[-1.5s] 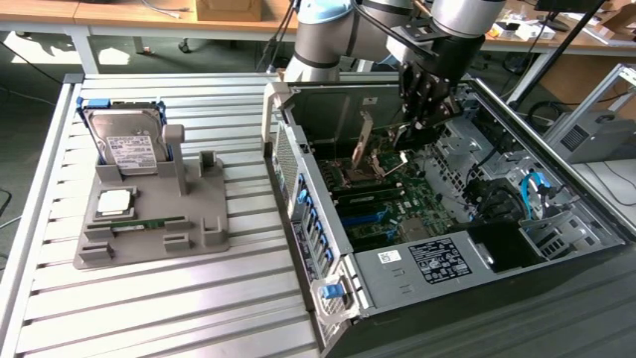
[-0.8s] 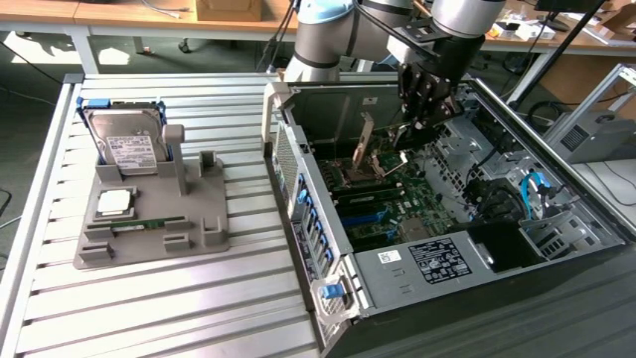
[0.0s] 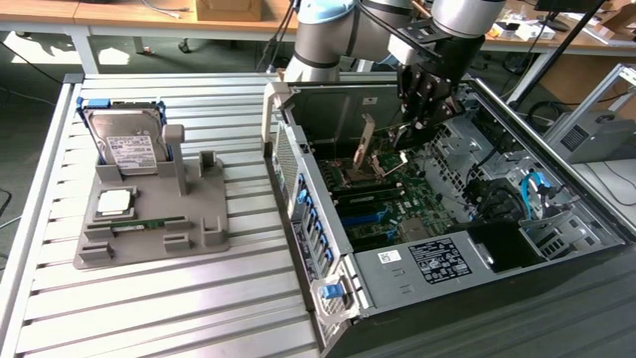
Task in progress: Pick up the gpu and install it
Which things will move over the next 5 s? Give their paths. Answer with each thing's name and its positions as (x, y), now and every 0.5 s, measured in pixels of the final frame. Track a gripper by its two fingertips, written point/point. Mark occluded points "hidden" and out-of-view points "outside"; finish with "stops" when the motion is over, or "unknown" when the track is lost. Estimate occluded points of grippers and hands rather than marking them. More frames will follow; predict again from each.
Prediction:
gripper: (404, 127)/(410, 134) (407, 132)/(413, 138) (405, 132)/(411, 139) (398, 134)/(404, 140) (398, 134)/(403, 141) (398, 135)/(403, 142) (398, 136)/(404, 143) stops

